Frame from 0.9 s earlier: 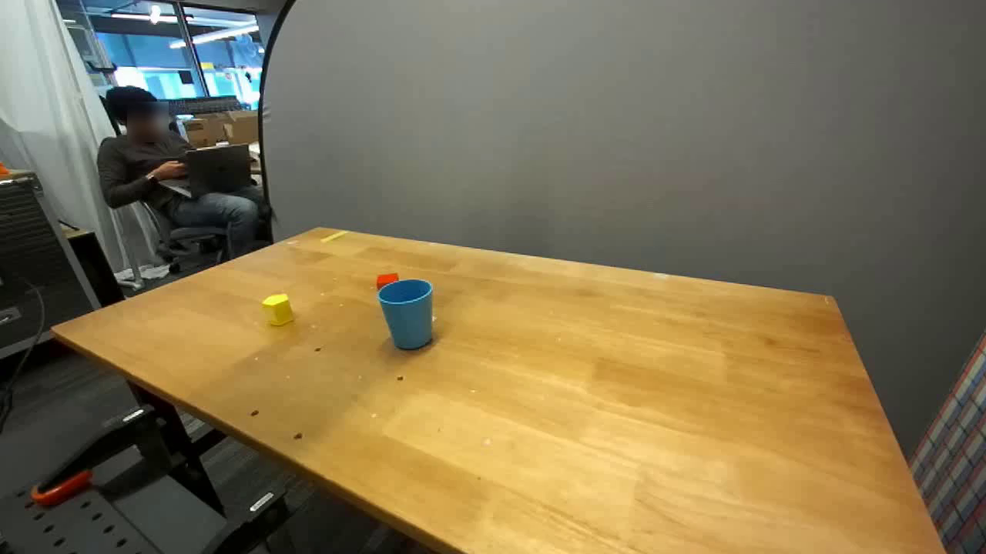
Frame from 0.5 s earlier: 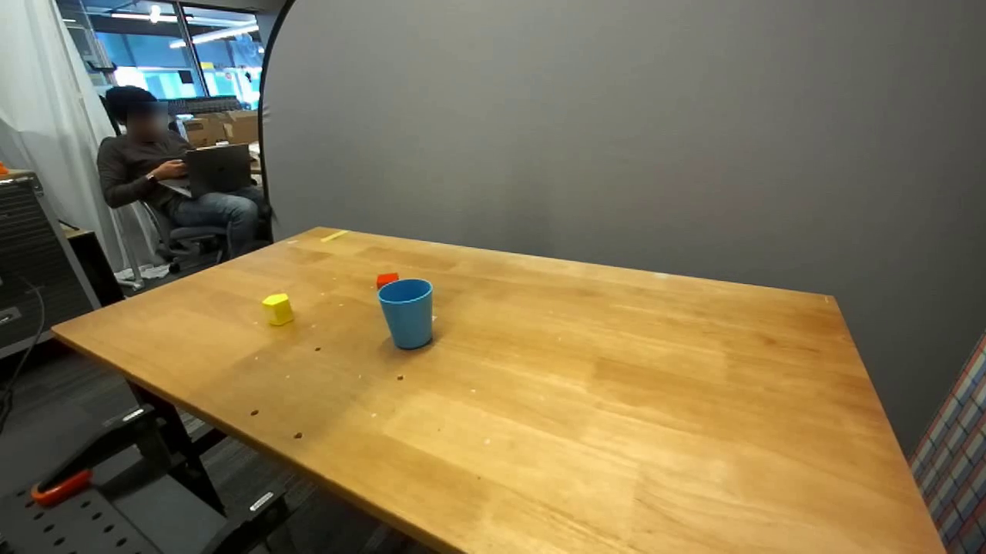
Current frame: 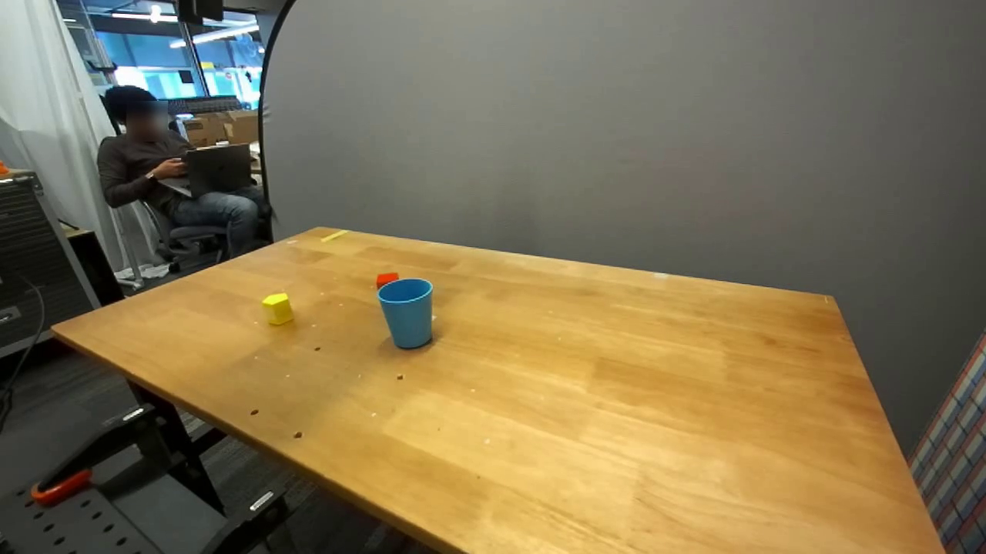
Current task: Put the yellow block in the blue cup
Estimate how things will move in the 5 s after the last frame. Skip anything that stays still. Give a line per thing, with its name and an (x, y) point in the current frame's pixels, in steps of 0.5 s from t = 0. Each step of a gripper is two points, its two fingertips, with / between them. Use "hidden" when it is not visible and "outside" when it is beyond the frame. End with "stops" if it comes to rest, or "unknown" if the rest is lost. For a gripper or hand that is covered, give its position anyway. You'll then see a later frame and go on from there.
yellow hexagonal block: (279, 309) (279, 309) (279, 309) (279, 309) (279, 309) (279, 309) (286, 298) (325, 258) (387, 215) (397, 237) (399, 252)
gripper: (211, 20)/(194, 26) (247, 166)/(227, 164) (274, 252)/(255, 242) (250, 304)/(228, 292) (261, 313)/(233, 304) (288, 311)/(254, 307) (291, 312)/(273, 312) (334, 256)/(319, 255) (403, 214)/(392, 215) (399, 244)/(393, 242) (404, 257)/(400, 253)

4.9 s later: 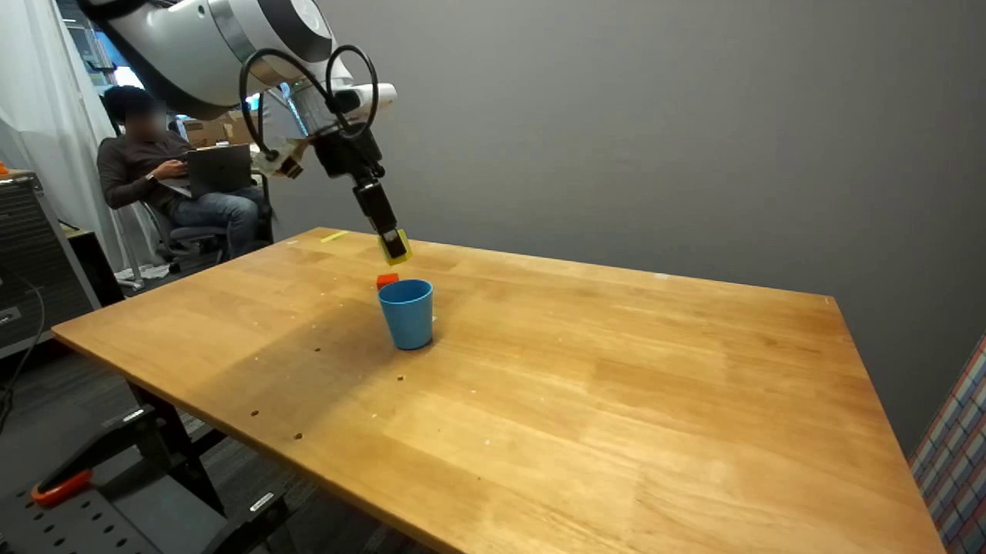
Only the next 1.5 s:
gripper: (399, 254)/(395, 251) (409, 272)/(406, 267) (401, 292)/(400, 286) (392, 283)/(389, 271)

